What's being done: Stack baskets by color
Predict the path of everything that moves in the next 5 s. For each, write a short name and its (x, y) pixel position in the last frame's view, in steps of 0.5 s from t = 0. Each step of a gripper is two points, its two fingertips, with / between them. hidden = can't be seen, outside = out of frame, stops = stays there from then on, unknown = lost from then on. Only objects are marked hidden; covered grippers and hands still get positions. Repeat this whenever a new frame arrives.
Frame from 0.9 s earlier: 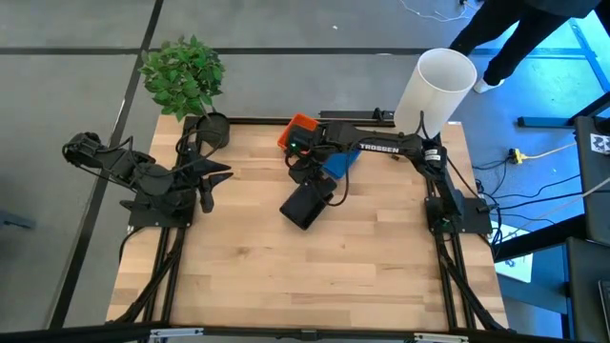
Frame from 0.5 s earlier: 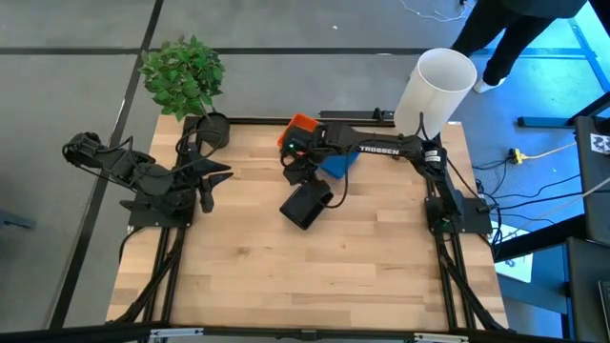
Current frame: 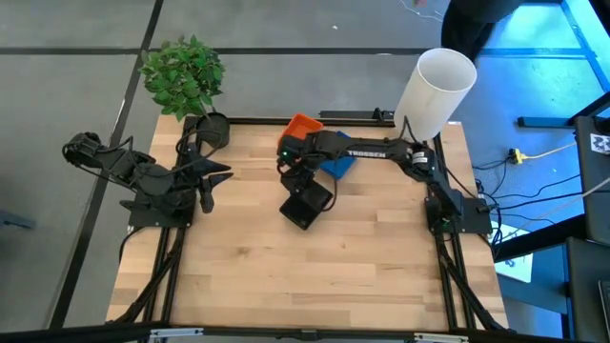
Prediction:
robot's left gripper: (231, 167)/(233, 172) (231, 169)/(231, 171) (220, 170)/(220, 170) (209, 174)/(209, 174) (199, 168)/(199, 168) (210, 179)/(210, 179) (226, 196)/(226, 196) (238, 208)/(238, 208) stops
robot's right gripper: (292, 194)/(292, 194) (293, 174)/(293, 174) (348, 155)/(348, 155) (397, 159)/(397, 159) (412, 168)/(412, 168) (415, 174)/(415, 174) (406, 179)/(406, 179) (384, 193)/(384, 193) stops

